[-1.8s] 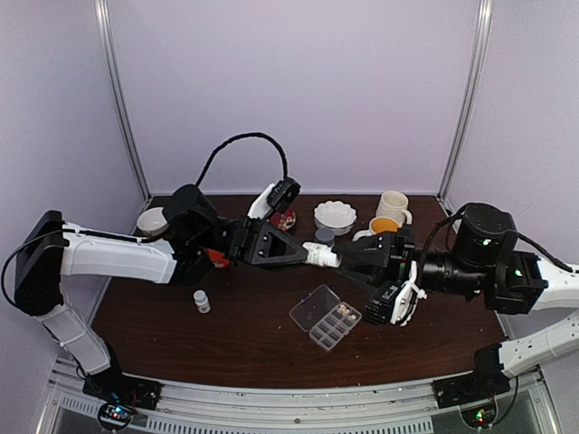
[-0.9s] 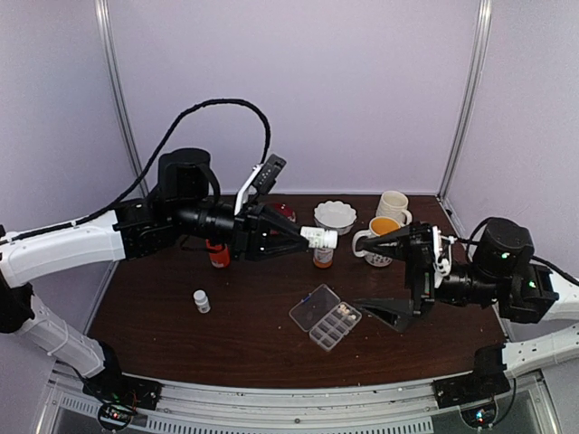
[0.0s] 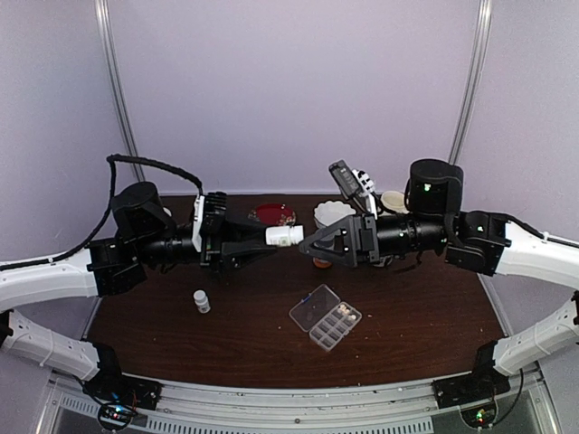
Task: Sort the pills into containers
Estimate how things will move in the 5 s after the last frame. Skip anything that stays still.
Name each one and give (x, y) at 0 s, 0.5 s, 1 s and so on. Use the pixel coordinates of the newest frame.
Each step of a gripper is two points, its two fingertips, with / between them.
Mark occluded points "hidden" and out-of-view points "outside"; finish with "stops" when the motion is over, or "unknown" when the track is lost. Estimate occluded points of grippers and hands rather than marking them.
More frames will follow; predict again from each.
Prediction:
white pill bottle: (281, 236) (281, 238) (282, 239) (284, 243) (287, 248) (286, 252) (293, 268) (301, 282) (308, 292) (316, 298) (319, 309)
white bottle cap: (298, 234) (298, 236) (299, 236) (311, 243) (323, 249) (336, 249) (323, 277) (313, 294) (310, 284) (314, 288) (319, 301)
robot's left gripper: (274, 231)/(275, 246) (274, 232)/(275, 247) (276, 234)/(276, 249) (281, 251)/(280, 264) (280, 244)/(279, 256) (276, 249)/(275, 261) (281, 272)/(282, 284) (293, 279)/(293, 291) (300, 291)/(300, 303) (307, 294)/(308, 306) (313, 307)/(315, 319)
robot's right gripper: (300, 247)/(304, 245) (296, 239)/(298, 240) (297, 242)/(299, 241) (305, 266)/(305, 251) (322, 270)/(321, 254) (339, 254)/(343, 241) (341, 293)/(346, 287) (307, 299)/(313, 295) (304, 291)/(309, 288) (310, 297)/(316, 294) (317, 310)/(323, 307)

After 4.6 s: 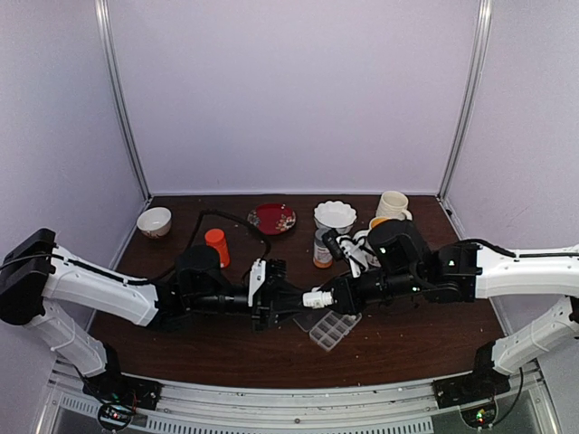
white pill bottle: (318, 299) (319, 313) (317, 315) (311, 316) (312, 322) (310, 326) (310, 330) stops
white bottle cap: (317, 290) (320, 306) (322, 306) (326, 306) (345, 288) (358, 287) (352, 292) (346, 300) (340, 305) (344, 305) (348, 307)
robot's left gripper: (309, 296)/(310, 308) (313, 312)/(315, 323) (311, 316)/(313, 326) (304, 317)/(307, 326) (304, 322)/(308, 331) (302, 328)/(307, 336) (302, 332)/(308, 339) (299, 330)/(305, 338) (298, 336)/(303, 343) stops
robot's right gripper: (313, 299)/(319, 296) (317, 314)/(324, 310) (318, 317)/(325, 314) (326, 312)/(333, 308) (344, 293)/(351, 290) (357, 292)/(364, 289) (351, 298)/(357, 295) (344, 307)/(351, 304) (336, 314)/(342, 311) (329, 320)/(335, 317) (348, 312)/(355, 310)

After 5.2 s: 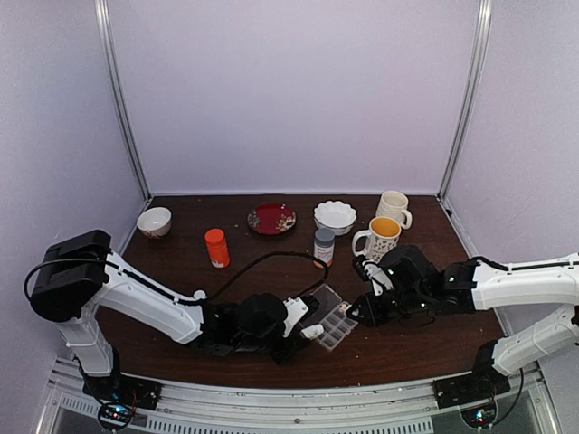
robot's right gripper: (349, 313)/(356, 311) (340, 320)/(346, 317) stops

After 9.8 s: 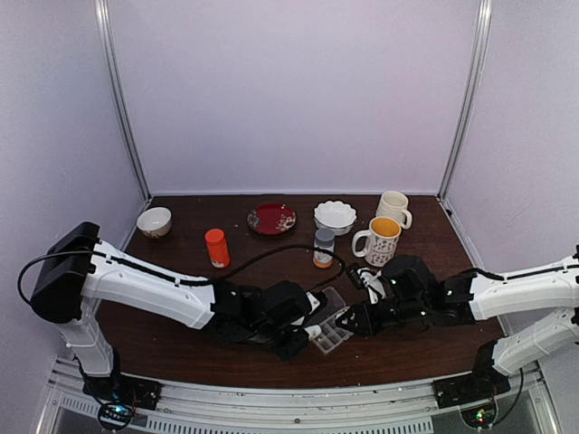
white bottle cap: (339, 317) (340, 318) (342, 319) (343, 319) (343, 320) (344, 320) (344, 320) (343, 318) (348, 291) (350, 262) (349, 250)
robot's right gripper: (338, 323)/(343, 321) (339, 324)/(345, 322) (340, 325)/(346, 323) (341, 325)/(347, 323) (342, 326)/(347, 324) (342, 327)/(348, 324) (343, 327)/(349, 324) (341, 325)/(347, 323) (346, 299)/(352, 295) (344, 256)/(352, 253) (346, 253)/(353, 250)

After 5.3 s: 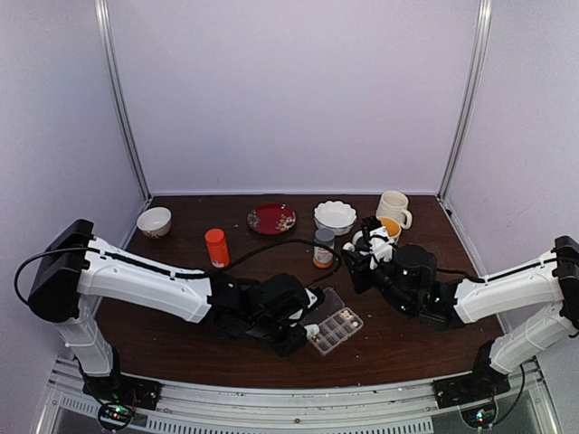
white pill bottle: (309, 331) (309, 334) (308, 335) (308, 335) (309, 335) (310, 335) (312, 336) (315, 340) (316, 342) (316, 344) (317, 347)
white bottle cap: (348, 247) (346, 249) (346, 248) (350, 249) (358, 249) (365, 250) (363, 279) (345, 310) (328, 324) (321, 326) (322, 327)
robot's left gripper: (296, 335)/(304, 341) (297, 338)/(304, 345) (297, 341)/(304, 347) (299, 332)/(306, 339) (298, 340)/(305, 347) (297, 340)/(304, 347) (299, 338)/(306, 345) (302, 345)/(308, 351) (304, 346)/(311, 353) stops
robot's right gripper: (345, 252)/(353, 248) (343, 253)/(351, 250) (343, 253)/(351, 249) (343, 253)/(351, 250) (343, 253)/(351, 249) (361, 255)/(368, 252) (367, 284)/(374, 281) (341, 321)/(345, 318) (321, 333)/(325, 332) stops

